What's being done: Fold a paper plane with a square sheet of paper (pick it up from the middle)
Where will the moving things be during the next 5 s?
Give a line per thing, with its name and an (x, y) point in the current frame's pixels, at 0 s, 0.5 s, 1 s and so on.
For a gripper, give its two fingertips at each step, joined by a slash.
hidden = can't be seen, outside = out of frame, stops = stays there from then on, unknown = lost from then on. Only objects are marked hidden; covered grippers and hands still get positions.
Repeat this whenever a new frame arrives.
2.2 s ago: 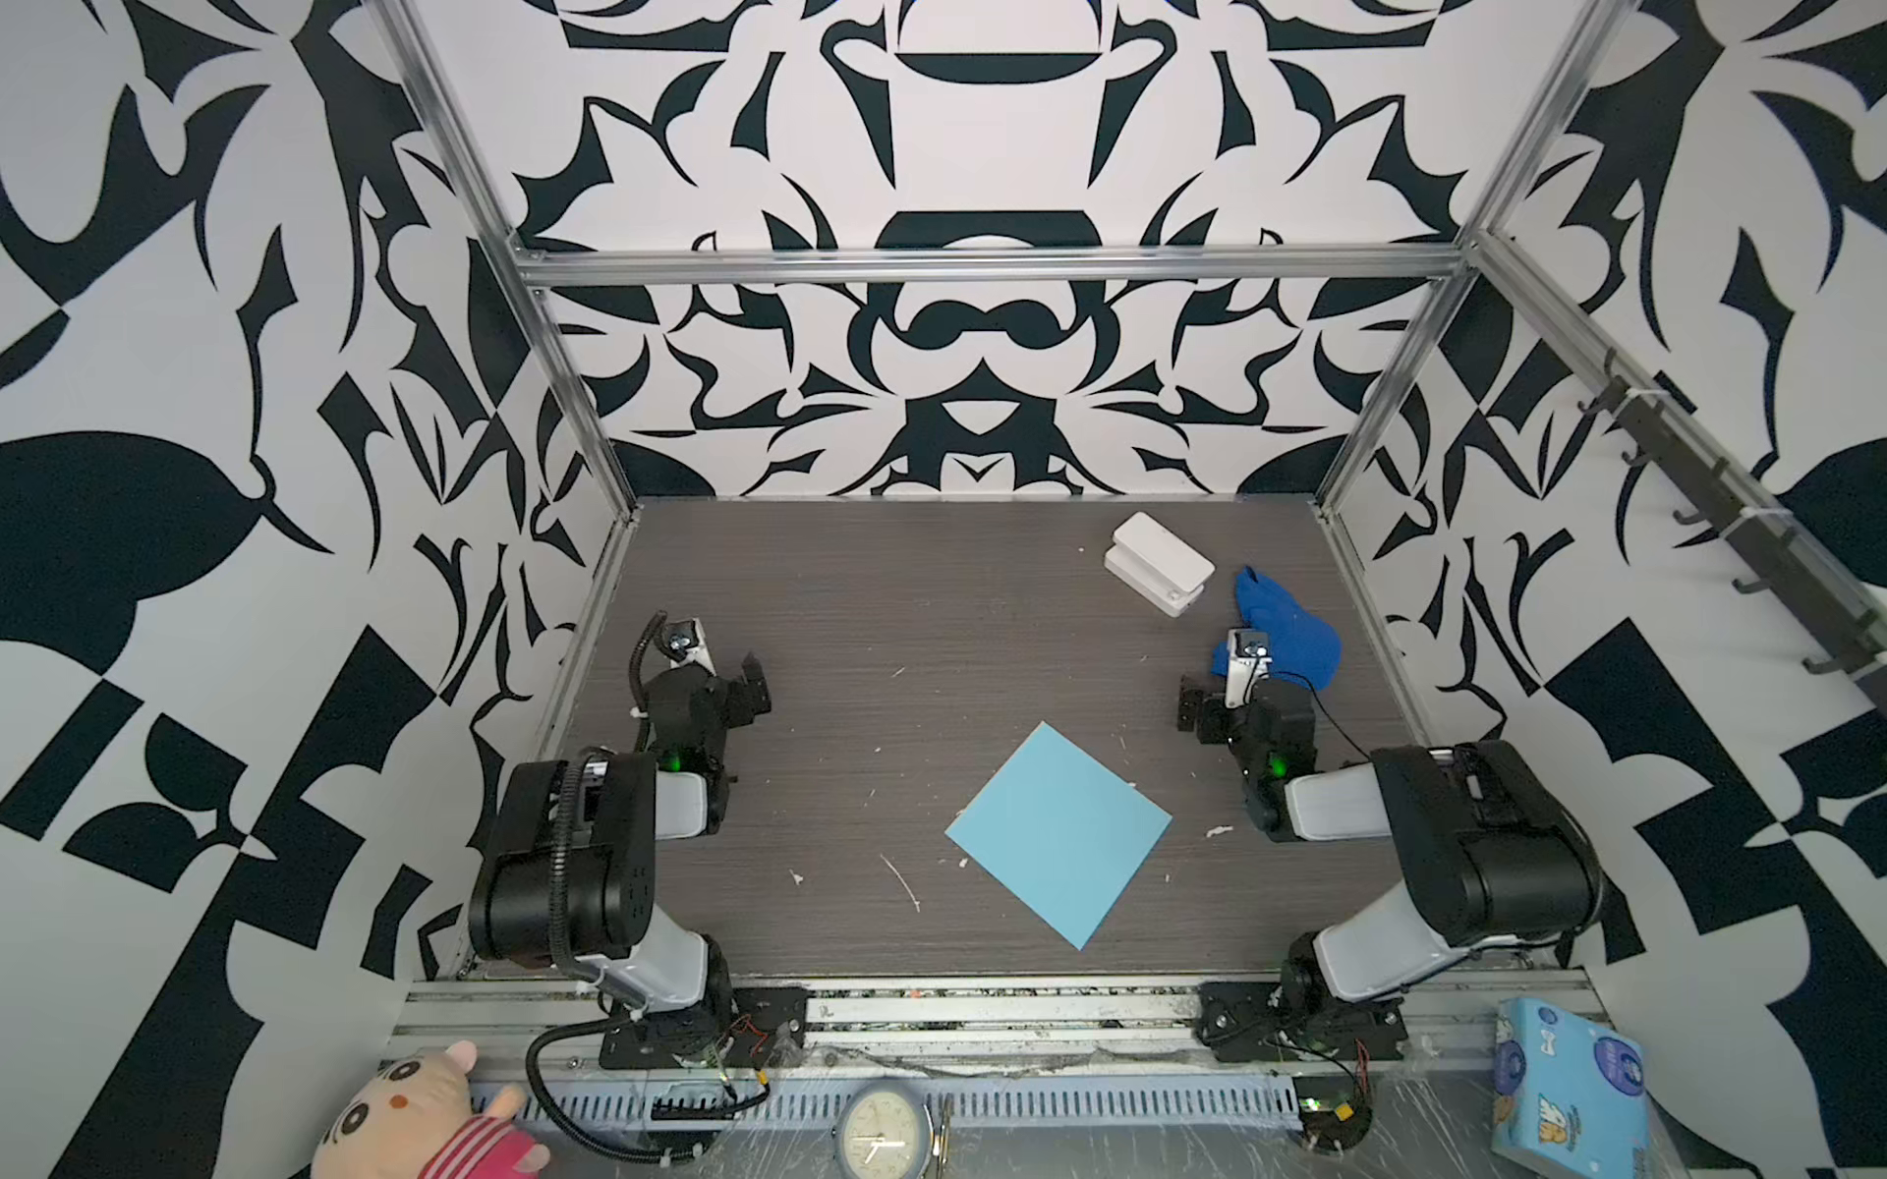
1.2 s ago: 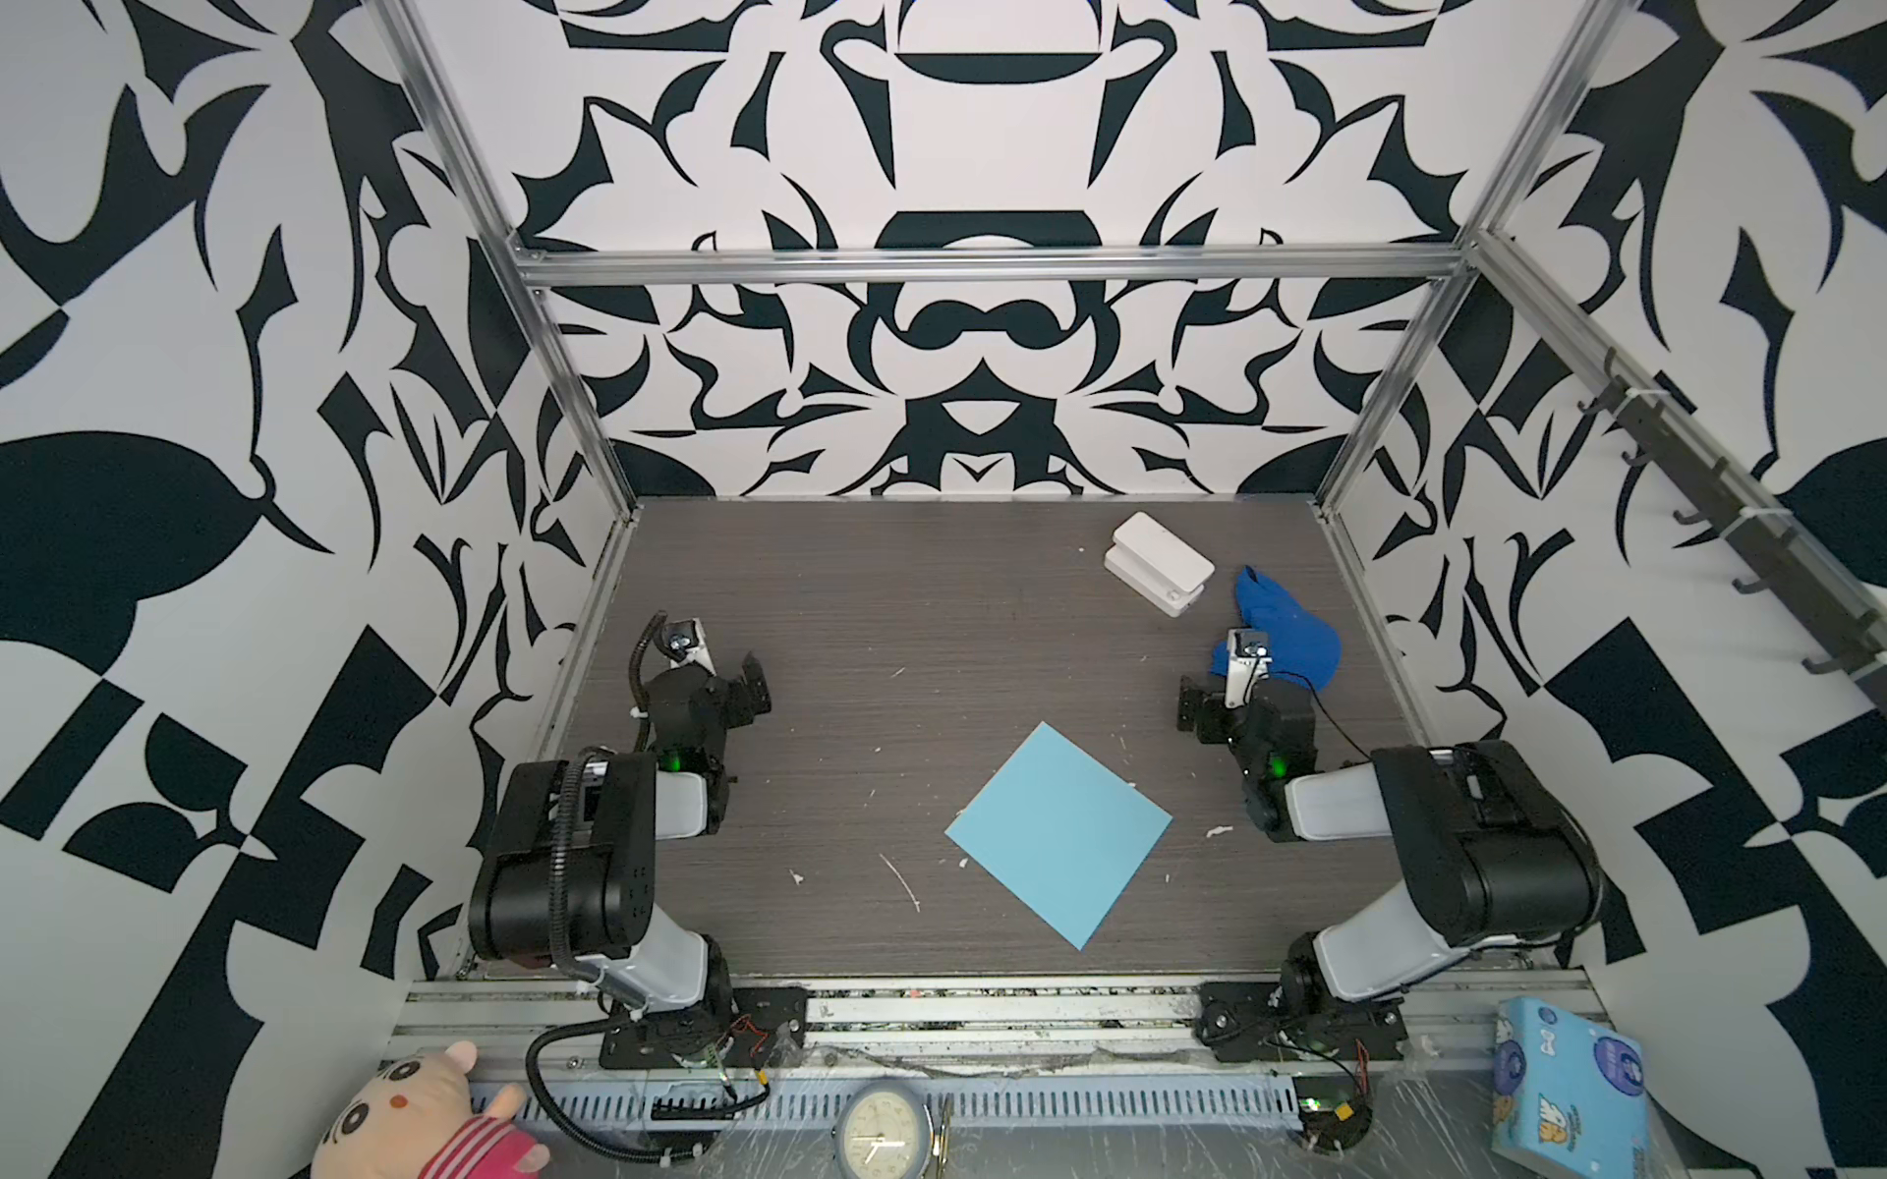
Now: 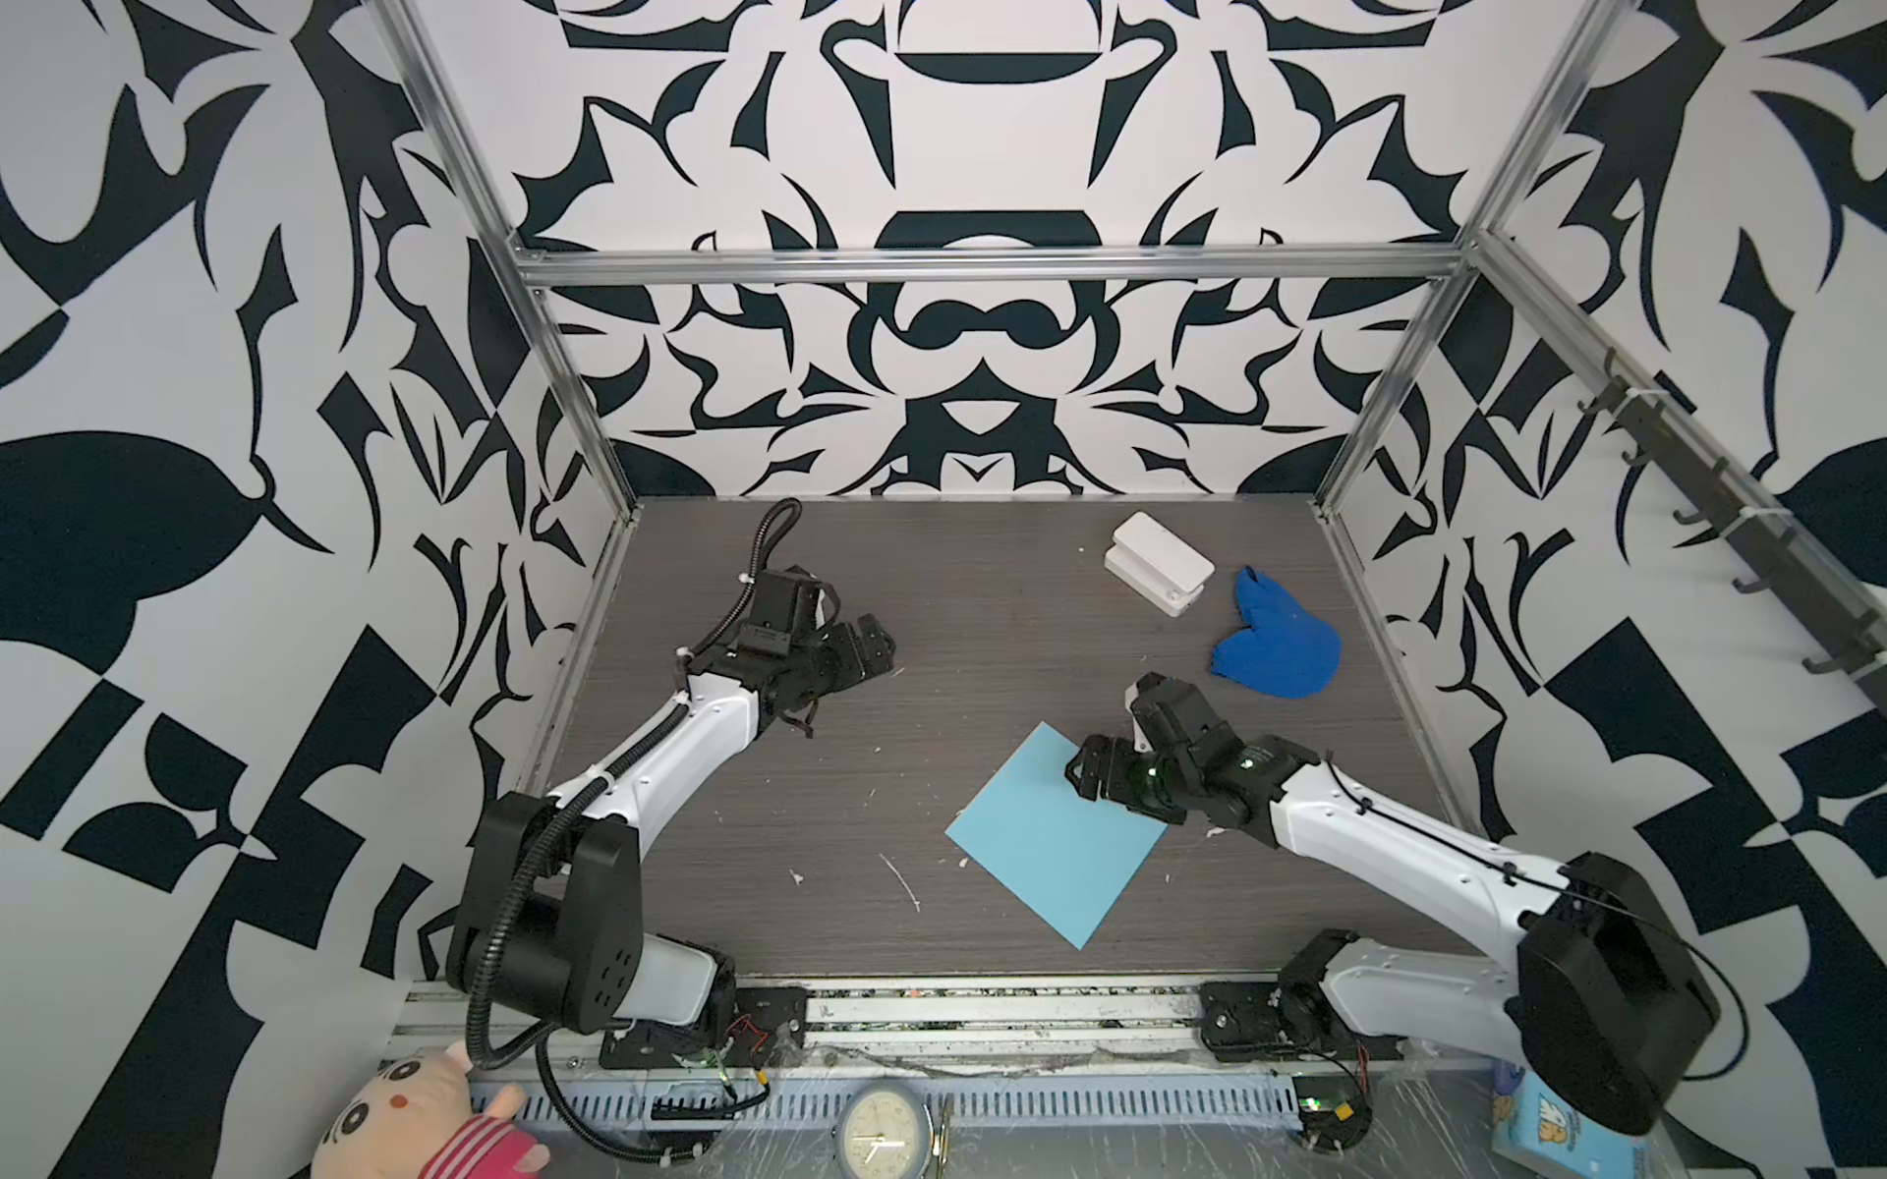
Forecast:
light blue paper sheet: (1058, 831) (1030, 798) (974, 738) (949, 713) stops
robot's left gripper: (831, 673)/(892, 645) (826, 678)/(889, 650) (815, 688)/(880, 660) (903, 687)/(974, 682) (919, 698)/(987, 711) (916, 704)/(982, 719) (919, 710)/(979, 722) (920, 709)/(966, 716) (952, 676)/(969, 671) (939, 710)/(956, 699) (928, 713)/(946, 703)
robot's right gripper: (1069, 770)/(1125, 788) (1044, 769)/(1098, 787) (939, 662)/(983, 671) (1048, 622)/(1095, 640) (1068, 656)/(1118, 675) (1070, 665)/(1119, 685) (1073, 658)/(1121, 679) (1074, 657)/(1121, 679) (1070, 654)/(1117, 676) (998, 678)/(1031, 686) (958, 695)/(967, 697)

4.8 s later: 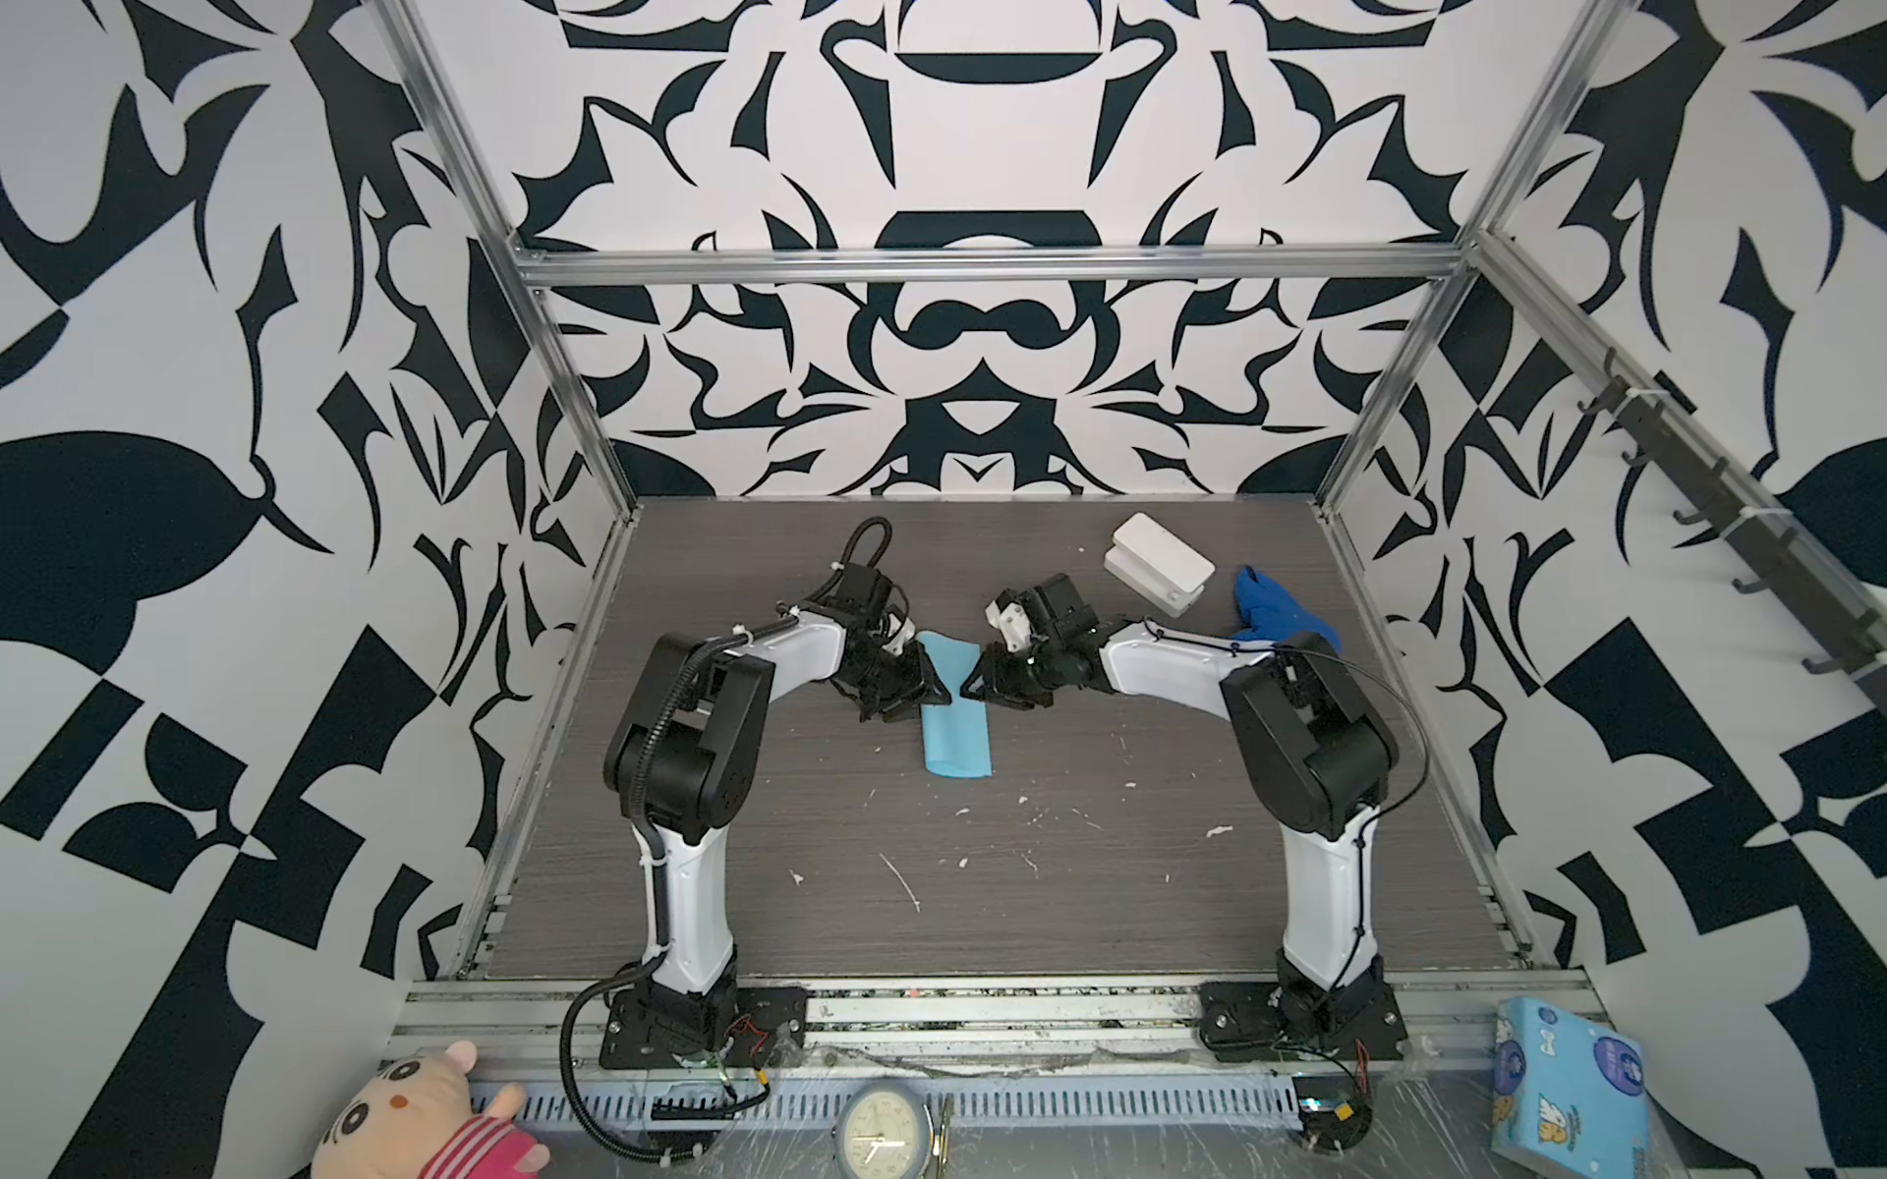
robot's left gripper: (931, 711)/(950, 700) (923, 714)/(948, 701) (901, 707)/(937, 688) (912, 712)/(937, 703) (906, 715)/(930, 706) (905, 716)/(925, 708) (904, 716)/(927, 709) (903, 716)/(927, 709) (903, 716)/(927, 708) (903, 716)/(927, 709) (894, 681)/(919, 672)

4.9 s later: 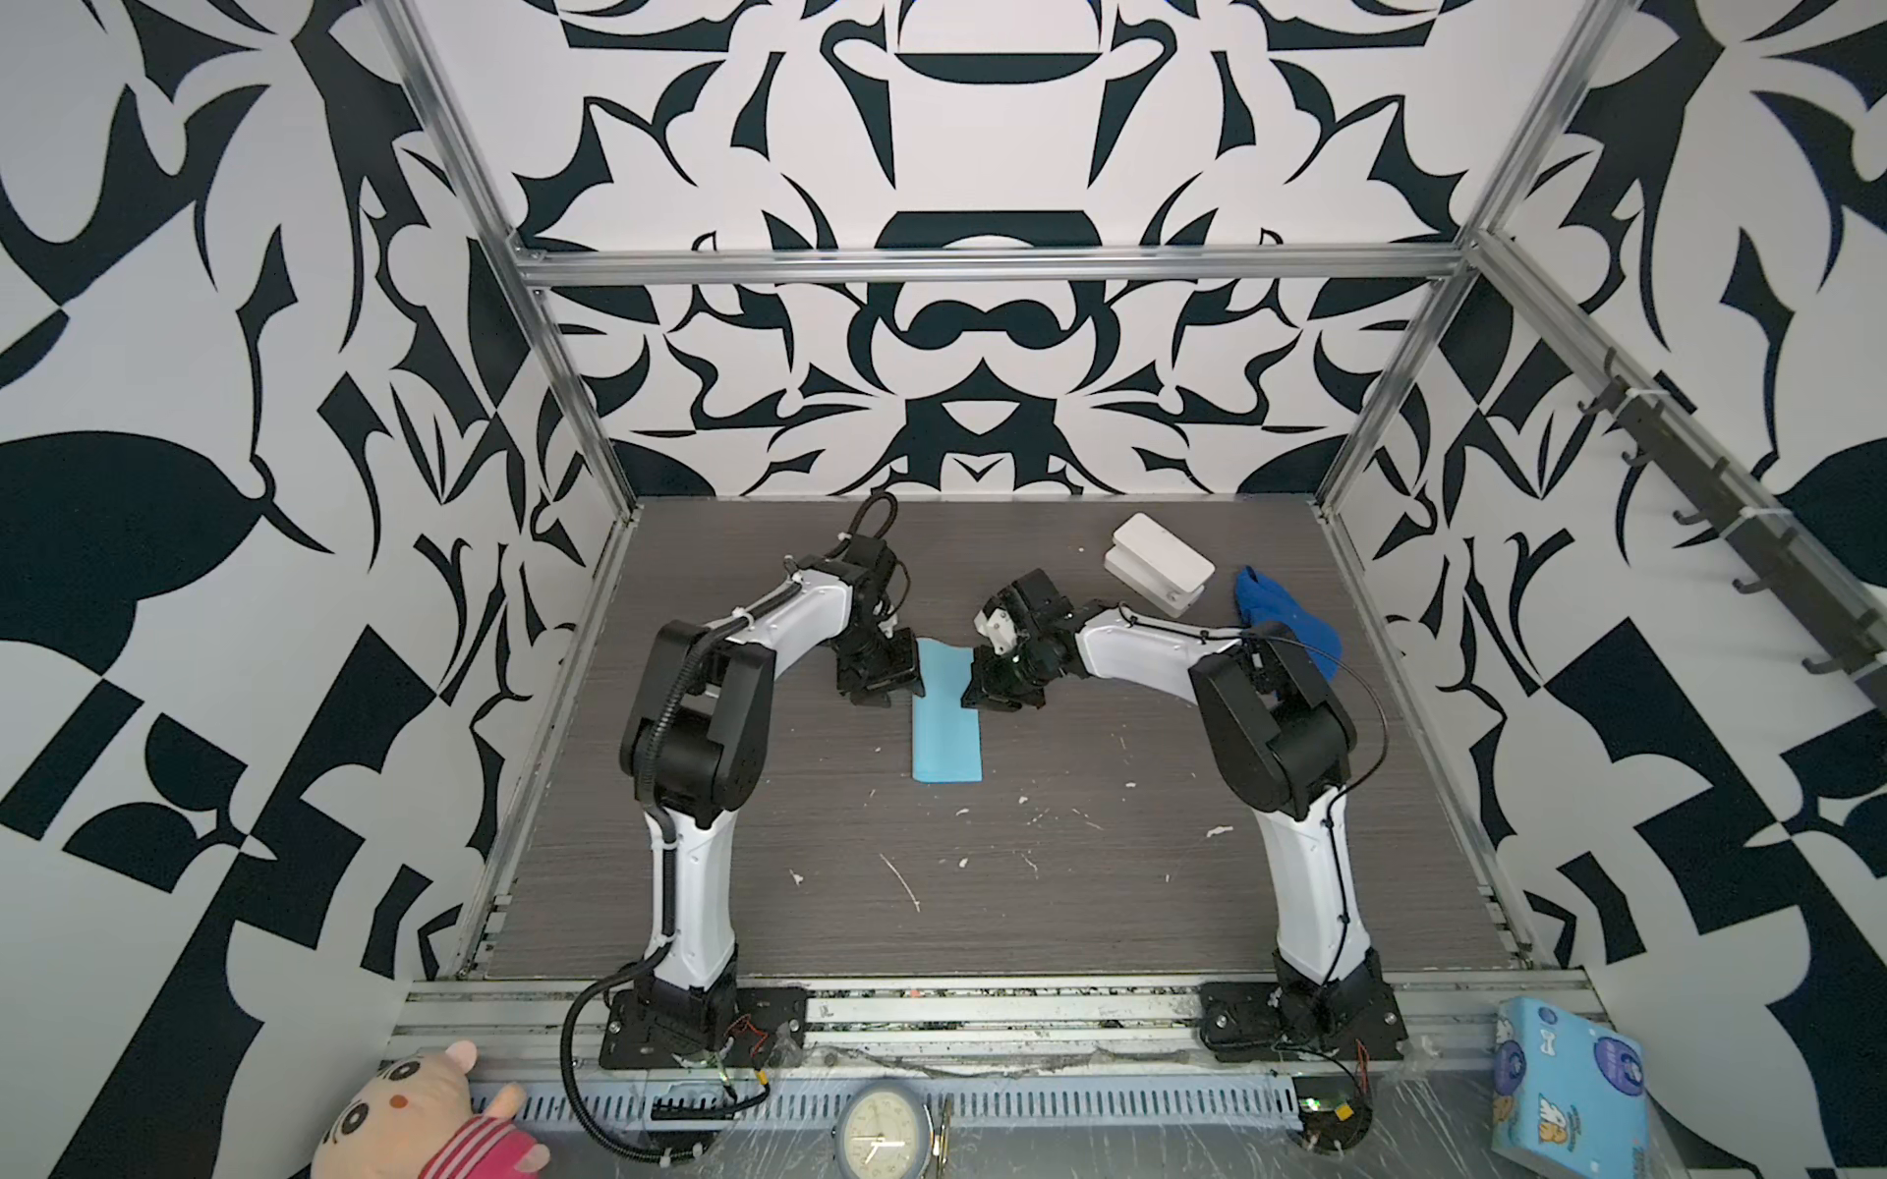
robot's left gripper: (891, 701)/(922, 691) (941, 675)/(945, 673) (928, 709)/(931, 707) (879, 714)/(883, 712) (928, 675)/(932, 673) (892, 680)/(896, 678) (920, 663)/(924, 661) (911, 658)/(915, 657) (887, 664)/(891, 662) (929, 737)/(931, 735) (913, 770)/(918, 767)

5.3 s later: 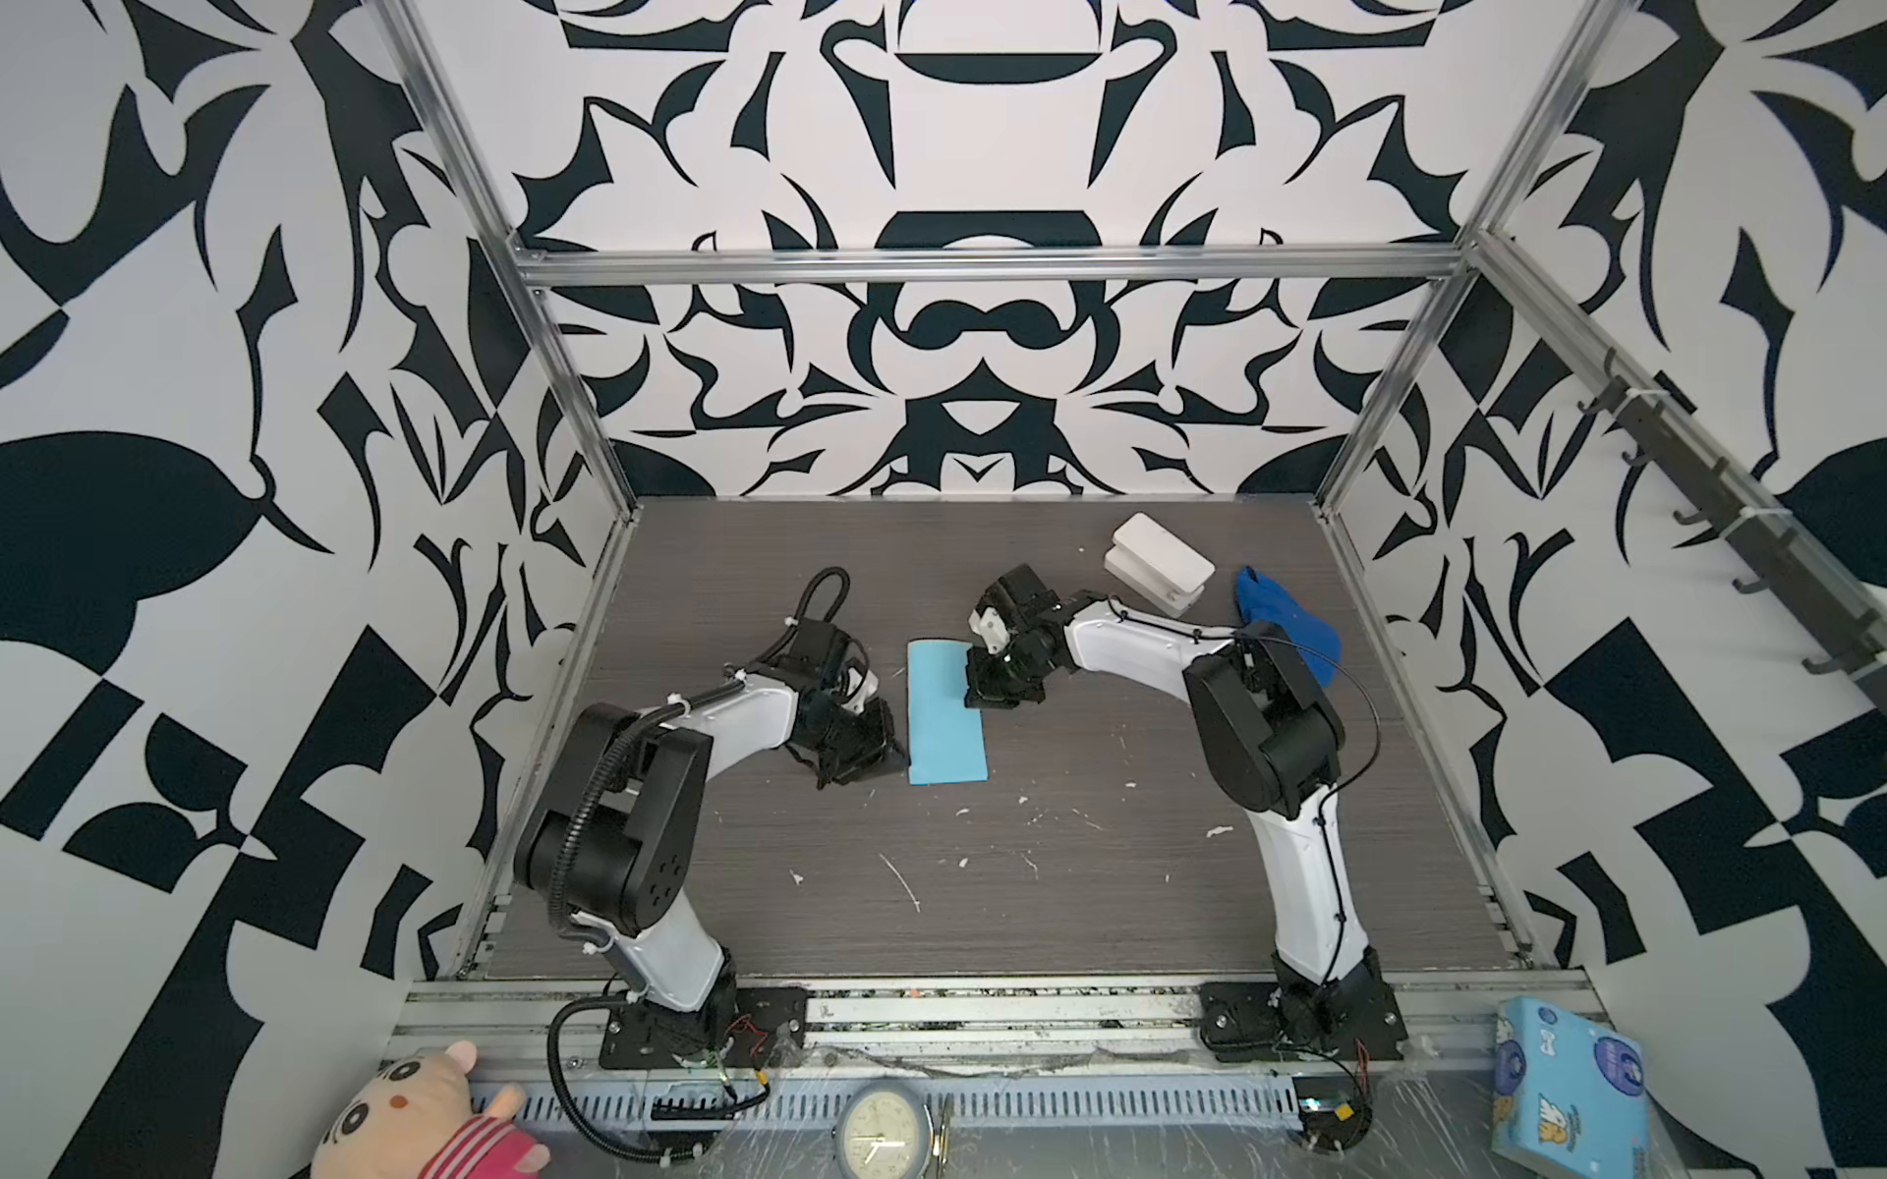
robot's left gripper: (904, 765)/(910, 761) (923, 736)/(928, 733) (877, 750)/(883, 746) (920, 657)/(925, 652) (913, 674)/(919, 671) (911, 692)/(918, 689) stops
robot's right gripper: (971, 705)/(971, 705) (970, 705)/(970, 705) (970, 702)/(970, 702) (961, 682)/(961, 682) (960, 681)/(960, 681) (959, 680)/(959, 680) (955, 660)/(957, 659) (918, 734)/(918, 734) (933, 723)/(933, 723) (938, 733)/(938, 733) (947, 747)/(947, 747)

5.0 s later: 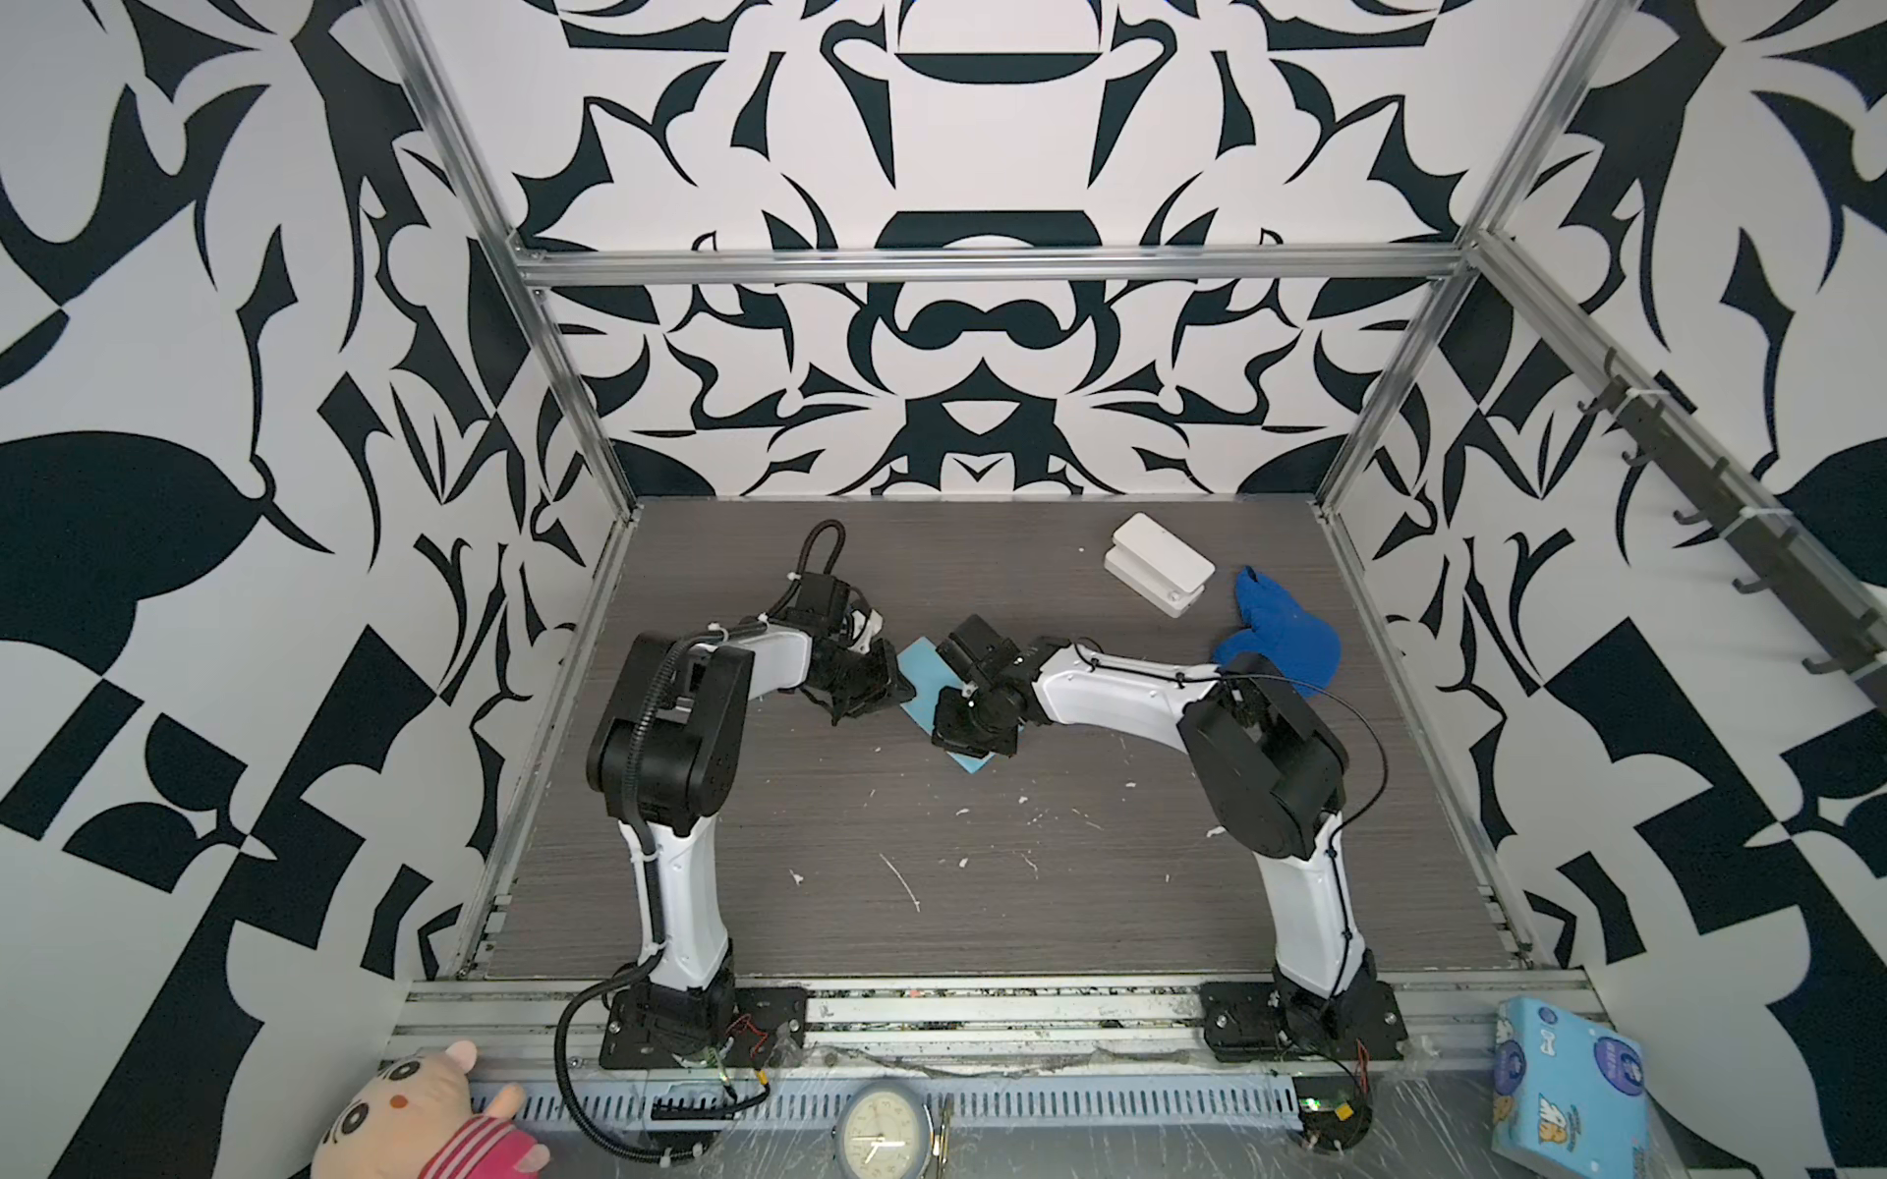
robot's left gripper: (909, 696)/(914, 693) (909, 696)/(914, 693) (910, 694)/(914, 691) (910, 693)/(916, 690) (922, 715)/(924, 714) (896, 709)/(898, 708) (854, 689)/(857, 688) (877, 687)/(890, 680) (920, 697)/(932, 689) stops
robot's right gripper: (947, 747)/(947, 747) (979, 773)/(979, 773) (939, 723)/(939, 723) (958, 729)/(958, 729) (961, 734)/(961, 734) (962, 734)/(962, 734) (964, 735)/(964, 735) (958, 708)/(958, 708) (983, 667)/(989, 669) (1010, 695)/(1041, 703) (1002, 711)/(1027, 718)

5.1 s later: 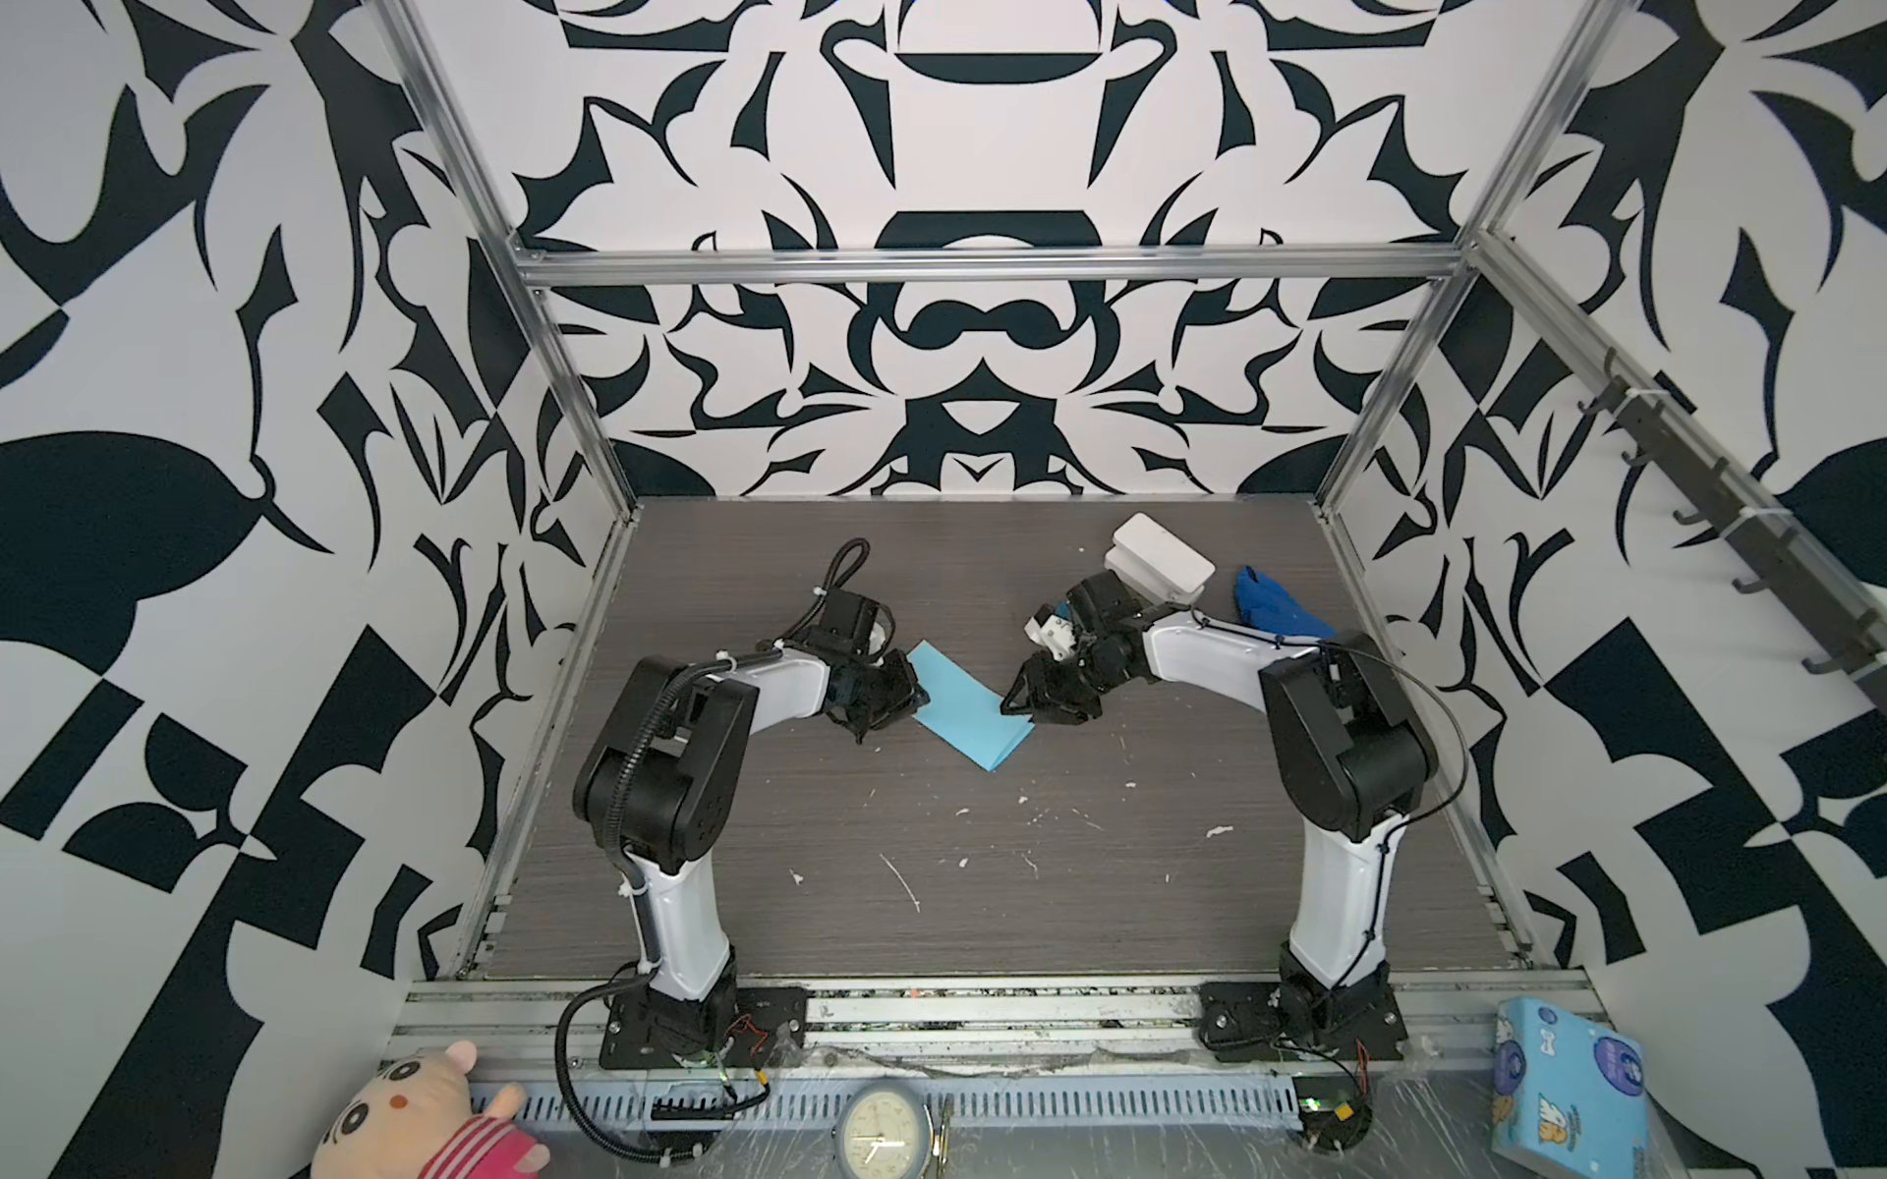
light blue paper sheet: (958, 704) (961, 699) (1005, 702) (1008, 697) stops
robot's left gripper: (916, 707)/(928, 698) (922, 690)/(934, 682) (975, 681)/(985, 674) (972, 703)/(979, 700) stops
robot's right gripper: (1001, 711)/(1022, 717) (1017, 714)/(1017, 714) (1048, 733)/(1048, 733) (1046, 728)/(1046, 728) (1044, 723)/(1044, 723) (1048, 727)/(1048, 727) (1026, 711)/(1026, 711) (995, 706)/(995, 706) stops

